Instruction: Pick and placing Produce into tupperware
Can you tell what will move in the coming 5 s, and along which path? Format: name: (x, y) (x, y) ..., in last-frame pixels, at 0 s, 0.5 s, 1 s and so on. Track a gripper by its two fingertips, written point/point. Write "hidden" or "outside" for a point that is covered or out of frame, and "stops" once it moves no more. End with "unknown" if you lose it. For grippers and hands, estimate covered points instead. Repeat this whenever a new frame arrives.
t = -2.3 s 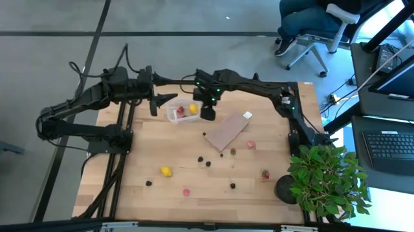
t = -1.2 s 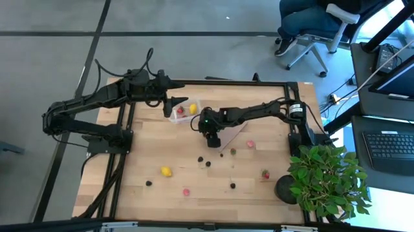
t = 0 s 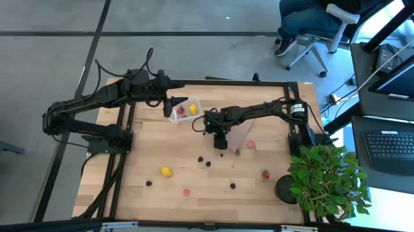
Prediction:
green-topped strawberry: (237, 152) (245, 154) stops
robot's left gripper: (185, 86)/(188, 98) (185, 86)/(188, 98) (185, 86)/(188, 98) (185, 86)/(188, 97) (198, 101)/(198, 113) (209, 122)/(208, 131) (206, 131)/(206, 138) (205, 129)/(205, 135) (205, 131)/(205, 137) (188, 126)/(189, 130) (182, 118)/(183, 122)
robot's right gripper: (218, 140)/(219, 135) (226, 143)/(226, 137) (229, 143)/(229, 138) (215, 121)/(215, 115) (231, 100)/(233, 94) (239, 106)/(241, 101) stops

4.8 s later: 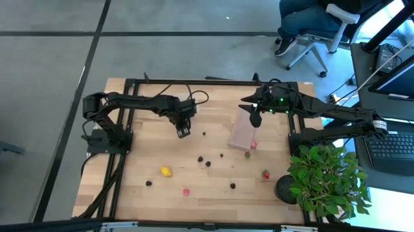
robot's left gripper: (183, 122)/(184, 126) (178, 112)/(180, 115) (181, 114)/(182, 116) (209, 129)/(209, 132) (210, 126)/(212, 135) (203, 125)/(206, 134) (205, 129)/(208, 136) (205, 131)/(207, 137) (205, 133)/(206, 135) (207, 129)/(208, 131) (180, 103)/(182, 104)

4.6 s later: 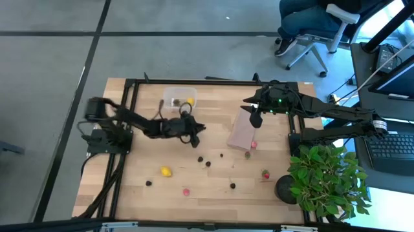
small dark blueberry: (203, 128) hidden hidden hidden hidden hidden (177, 110) stops
robot's left gripper: (205, 125)/(206, 127) (179, 100)/(180, 101) (175, 98)/(177, 99) (177, 100)/(180, 101) (186, 81)/(190, 85) (190, 120)/(191, 130) (198, 142)/(197, 153) (199, 148)/(200, 158) (198, 152)/(200, 161) (200, 154)/(202, 162) (200, 155)/(201, 160)

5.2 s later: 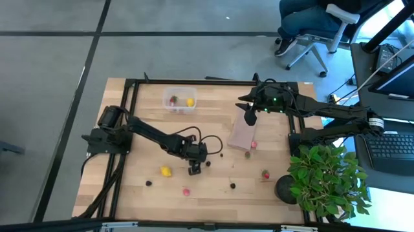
robot's left gripper: (200, 155)/(201, 159) (187, 114)/(189, 117) (178, 97)/(180, 99) (181, 100)/(185, 102) (187, 97)/(191, 101) (202, 120)/(203, 131) (203, 145)/(207, 154) (209, 151)/(214, 159) (206, 158)/(211, 165) stops

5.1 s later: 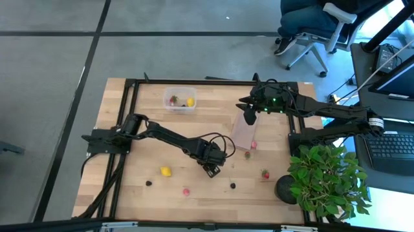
robot's left gripper: (205, 161)/(209, 165) (201, 160)/(203, 163) (192, 110)/(194, 113) (190, 92)/(193, 94) (190, 99)/(193, 101) (188, 99)/(192, 102) (184, 86)/(190, 92) (197, 101)/(199, 109) (189, 132)/(187, 141) (188, 138)/(186, 147) (188, 138)/(186, 147)
robot's right gripper: (236, 105)/(239, 100) (237, 106)/(239, 101) (237, 106)/(239, 101) (237, 106)/(239, 101) (237, 106)/(239, 101) (237, 106)/(239, 101) (237, 107)/(239, 102) (232, 127)/(232, 120) (224, 152)/(225, 146) (222, 161)/(222, 155) (221, 159)/(221, 153)

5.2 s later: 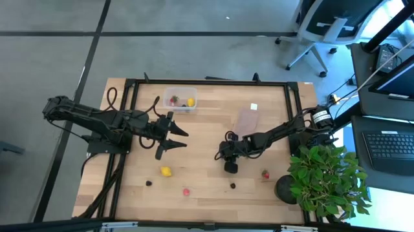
robot's left gripper: (189, 136)/(187, 145) (189, 135)/(187, 144) (189, 132)/(188, 141) (182, 124)/(180, 135) (182, 123)/(180, 134) (182, 124)/(180, 134) (182, 125)/(181, 135) (181, 137)/(178, 146) (183, 141)/(179, 155) (174, 155)/(169, 168) (169, 165)/(164, 177)
robot's right gripper: (221, 157)/(222, 153) (220, 156)/(220, 154) (192, 118)/(192, 116) (190, 99)/(190, 98) (188, 99)/(189, 98) (189, 100)/(190, 97) (189, 110)/(191, 104) (205, 127)/(206, 119) (218, 144)/(219, 136) (220, 149)/(221, 142) (220, 147)/(221, 139)

